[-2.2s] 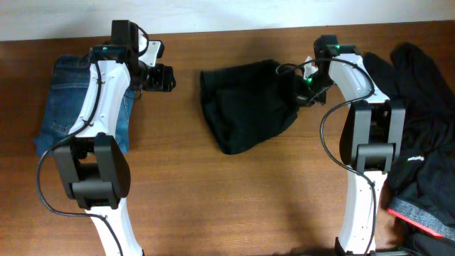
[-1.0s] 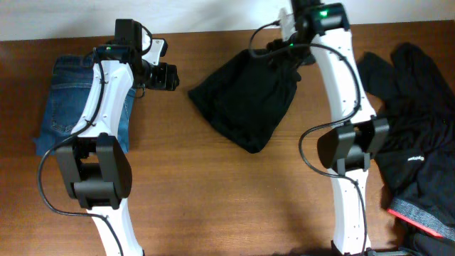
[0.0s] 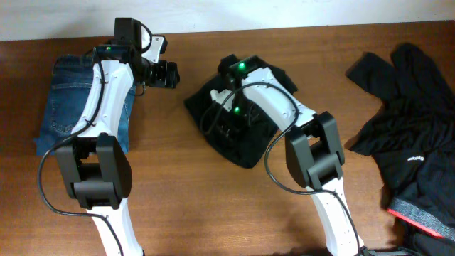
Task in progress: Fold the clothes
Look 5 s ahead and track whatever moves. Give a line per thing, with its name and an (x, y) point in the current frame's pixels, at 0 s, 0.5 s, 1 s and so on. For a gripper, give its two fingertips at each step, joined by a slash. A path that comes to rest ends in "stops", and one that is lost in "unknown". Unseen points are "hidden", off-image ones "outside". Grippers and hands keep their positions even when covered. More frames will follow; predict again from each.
black trousers: (240, 112) (221, 129) (222, 129) (223, 130) (226, 133) (229, 136) (227, 135) (226, 134) (228, 133) (216, 122) (148, 78)
robot's left gripper: (154, 76)/(179, 77) (153, 71)/(179, 73) (156, 76)/(185, 78) (188, 108)/(207, 104) (203, 116)/(215, 108) (211, 119)/(224, 112) (215, 122)/(229, 115) (220, 124)/(234, 118) (223, 125)/(225, 124) (220, 119)/(220, 119) (154, 74)/(155, 74)
robot's right gripper: (227, 141)/(247, 125) (212, 163)/(228, 145) (222, 119)/(244, 98) (235, 110)/(260, 94) (242, 106)/(271, 94) (250, 120)/(273, 114) (239, 126)/(262, 121) (232, 122)/(254, 119) (227, 118)/(249, 117) (233, 88)/(258, 87) (300, 51)/(329, 54)

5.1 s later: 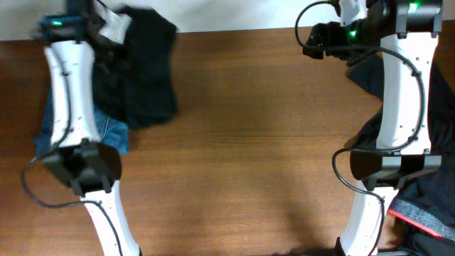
black trousers: (135, 70) (39, 70) (13, 81) (25, 98) (61, 92) (86, 91) (96, 93) (106, 95) (116, 96) (123, 97) (123, 98)
folded blue jeans: (89, 105) (89, 105) (89, 105) (89, 105) (91, 105) (99, 108) stops
robot's left gripper: (134, 59)/(134, 59) (23, 25)/(23, 25) outside (23, 77)/(24, 77) (80, 84)/(81, 84) (110, 92)/(132, 100) (110, 72)/(140, 79) (52, 60)/(62, 60) (113, 107)/(113, 107) (122, 97)/(122, 97) (99, 88)/(99, 88)

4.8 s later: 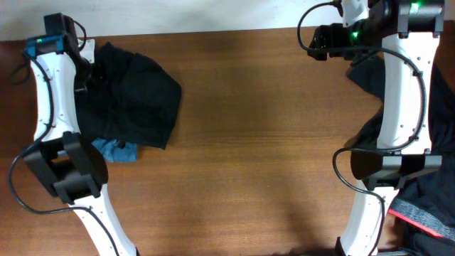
black trousers: (123, 98) (123, 98) (123, 98) (123, 98) (123, 98) (120, 97) (111, 96) (103, 94) stops
robot's left gripper: (102, 84)/(102, 84) (88, 98)/(91, 98) (73, 101)/(83, 100) (70, 99)/(87, 98) (87, 101)/(87, 101) (59, 76)/(59, 76) (43, 87)/(43, 87) (52, 124)/(63, 122) (52, 119)/(63, 116) (50, 61)/(58, 59) (42, 87)/(55, 84)
robot's right gripper: (309, 52)/(339, 52) (308, 52)/(339, 52) (308, 52)/(339, 52) (308, 52)/(339, 52) (308, 52)/(339, 52) (308, 52)/(339, 52) (308, 52)/(339, 52) (308, 52)/(339, 52) (307, 53)/(334, 52) (281, 61)/(295, 59) (209, 67)/(232, 59)

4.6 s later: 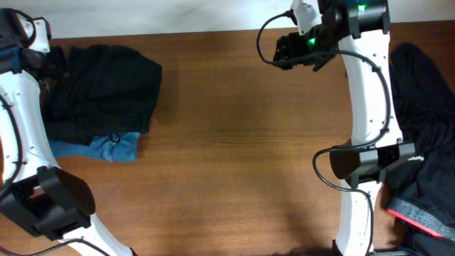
black trousers: (101, 95) (100, 95) (98, 95) (98, 95) (95, 95) (165, 88) (253, 79) (341, 71) (343, 89) (344, 107) (341, 110)
robot's left gripper: (53, 64)/(62, 62) (41, 87)/(54, 84) (34, 90)/(47, 87) (34, 90)/(47, 87) (35, 90)/(48, 87) (35, 90)/(48, 87) (45, 84)/(57, 81) (67, 76)/(79, 73) (66, 73)/(78, 70) stops
robot's right gripper: (273, 63)/(297, 59) (191, 80)/(211, 72) (137, 122)/(154, 107) (135, 121)/(156, 113) (134, 120)/(136, 119) (172, 56)/(172, 56) (282, 13)/(283, 13) (325, 12)/(326, 12) (348, 21)/(348, 21) (371, 67)/(373, 67) (311, 42)/(312, 42)

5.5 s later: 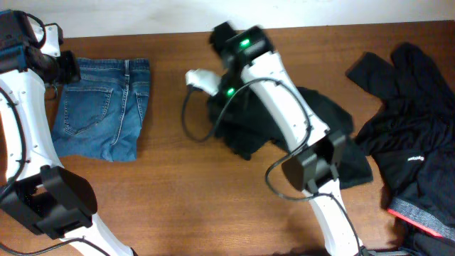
black trousers: (291, 128) (235, 142) (235, 119) (235, 110) (235, 110) (235, 110) (235, 110) (235, 110) (231, 112) (221, 114) (216, 114)
folded blue jeans: (99, 110) (99, 110) (99, 110) (99, 110) (81, 120) (61, 131) (58, 133) stops
robot's left gripper: (64, 71)/(77, 68) (64, 69)/(76, 67) (68, 70)/(80, 68) (109, 73)/(113, 72) (116, 98)/(119, 97) (84, 112)/(91, 109) (132, 93)/(140, 91) (164, 96)/(175, 96) (166, 121)/(166, 121) (144, 117)/(144, 117) (145, 116)/(145, 116)
robot's right gripper: (208, 123)/(208, 122) (181, 117)/(181, 116) (245, 48)/(276, 38) (247, 73)/(278, 65) (249, 77)/(279, 70) (250, 81)/(281, 73) (264, 92)/(295, 80) (297, 101)/(332, 93) (304, 127)/(332, 121) (290, 165)/(320, 159) (267, 169)/(295, 164)

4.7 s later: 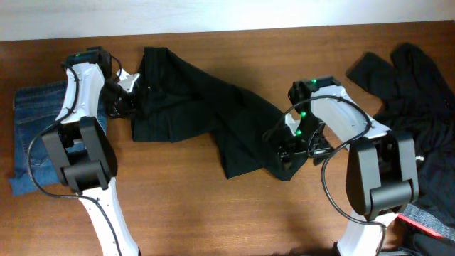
black trousers: (216, 114) (216, 114) (216, 114) (215, 112) (212, 97) (213, 96) (213, 96) (213, 96) (224, 95) (234, 94) (231, 92)
robot's right gripper: (284, 171)/(313, 166) (265, 168)/(294, 164) (268, 170)/(300, 170) (285, 153)/(287, 153) (325, 63)/(353, 77) (299, 112)/(327, 120) (259, 152)/(286, 149) (238, 167)/(265, 161) (259, 165)/(259, 165) (344, 88)/(370, 90) (339, 107)/(374, 109)

